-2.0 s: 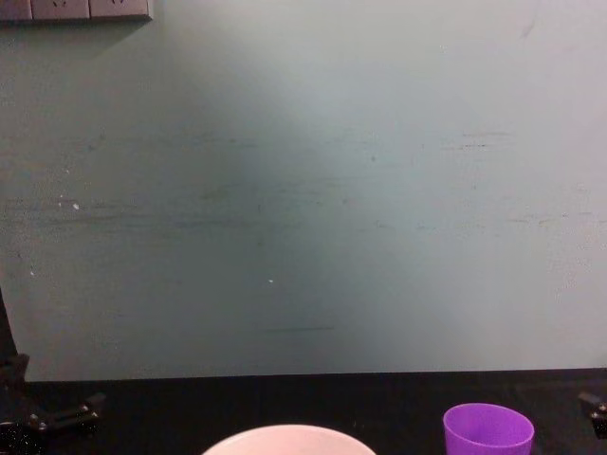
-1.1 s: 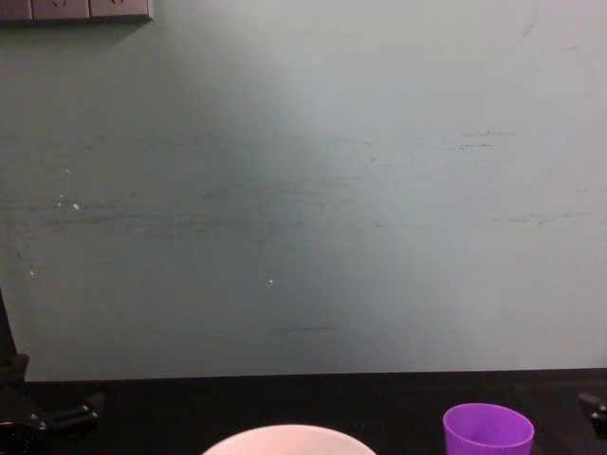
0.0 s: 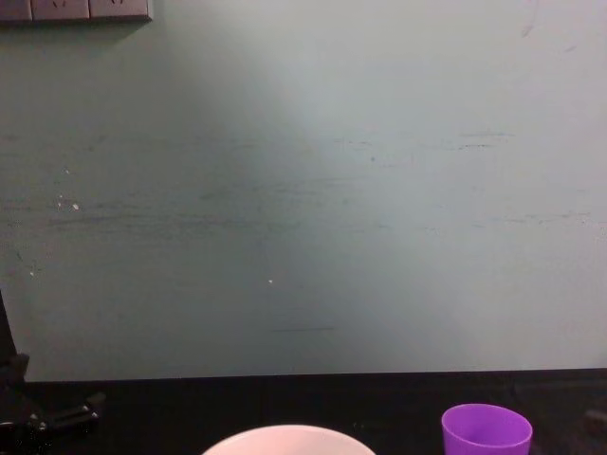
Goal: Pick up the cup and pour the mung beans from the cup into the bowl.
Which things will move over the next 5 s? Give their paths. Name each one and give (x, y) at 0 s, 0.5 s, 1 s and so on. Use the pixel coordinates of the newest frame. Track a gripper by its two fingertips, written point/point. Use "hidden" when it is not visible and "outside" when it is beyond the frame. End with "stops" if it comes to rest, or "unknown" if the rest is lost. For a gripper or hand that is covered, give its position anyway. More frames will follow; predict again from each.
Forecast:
purple plastic cup: (486, 452) (486, 452) (482, 451) (485, 424) (489, 390) (491, 371) stops
robot's right gripper: outside/(589, 418) outside/(536, 437) outside/(493, 423) (436, 415)/(486, 392) (442, 341)/(495, 324) stops

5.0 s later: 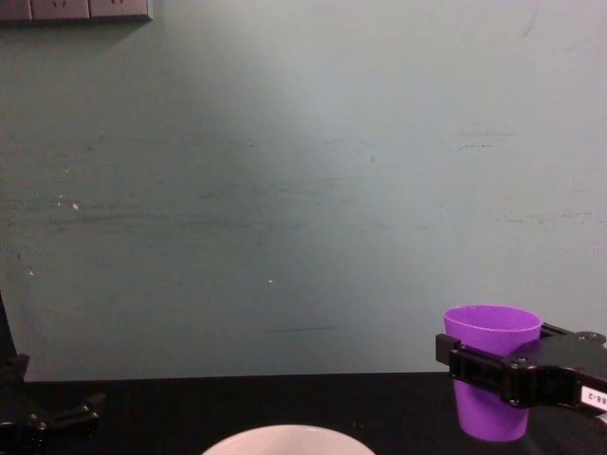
purple plastic cup: (492, 372) (492, 372) (492, 372) (492, 372) (490, 371) (467, 366) (434, 365) (404, 367) (375, 370) (354, 372) (340, 375)
robot's right gripper: (442, 343)/(494, 325) (442, 343)/(494, 325) (442, 343)/(494, 325) (442, 343)/(494, 325) (442, 343)/(494, 325) (415, 372)/(459, 323) (386, 386)/(413, 319) (344, 393)/(356, 318) (331, 413)/(328, 334) (325, 422)/(312, 345) (322, 428)/(303, 351)

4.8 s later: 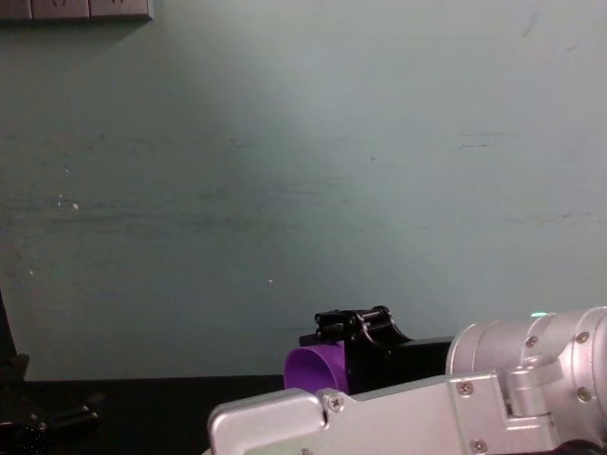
purple plastic cup: (342, 373) (336, 377) (331, 382) (331, 381) (330, 379) (329, 379) (329, 379) (329, 377) (322, 373) (314, 368) (308, 363)
mung beans: hidden (325, 410) (315, 420) (314, 421) (313, 419) (314, 418) (315, 420) (314, 422) hidden hidden hidden
robot's right gripper: (324, 425)/(307, 348) (320, 432)/(297, 356) (318, 435)/(291, 359) (319, 433)/(291, 358) (317, 429)/(290, 354) (318, 430)/(290, 355) (319, 430)/(288, 356) (324, 427)/(290, 355) (329, 421)/(285, 357) (329, 406)/(264, 370) (328, 396)/(253, 389)

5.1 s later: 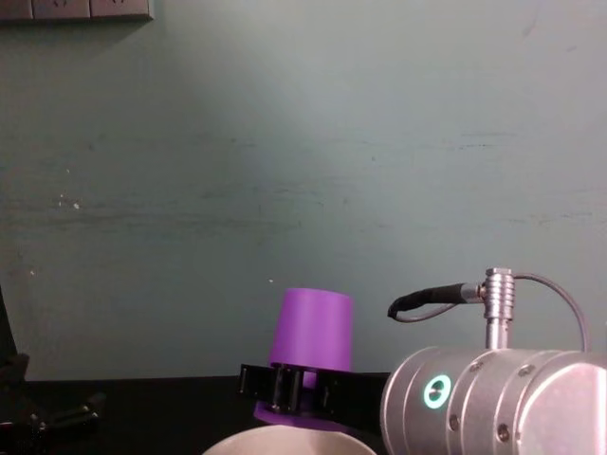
purple plastic cup: (309, 362) (331, 294) (427, 259) (465, 303) (480, 342) (480, 362) (477, 351) (468, 403) (464, 430) (465, 443) (467, 451)
robot's right gripper: (330, 395)/(256, 387) (318, 341)/(282, 273) (376, 273)/(416, 213) (418, 289)/(470, 248) (432, 333)/(487, 305) (428, 344)/(482, 314) (427, 320)/(480, 293) (423, 384)/(472, 364) (417, 419)/(466, 398) (419, 422)/(468, 400) (413, 426)/(481, 396)

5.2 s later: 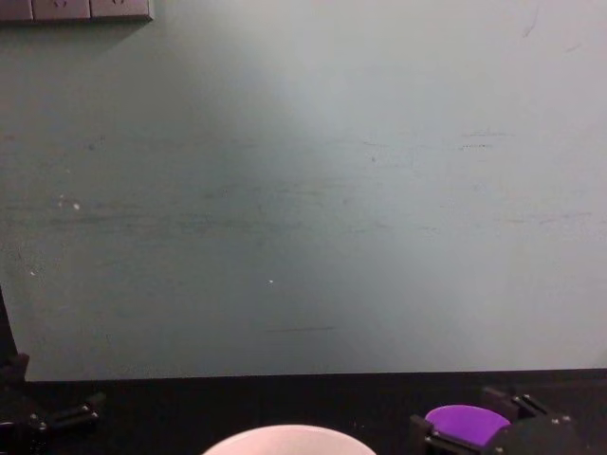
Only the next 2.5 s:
robot's right gripper: (414, 425)/(483, 395) (434, 329)/(505, 308) (535, 321)/outside (560, 422)/outside stops

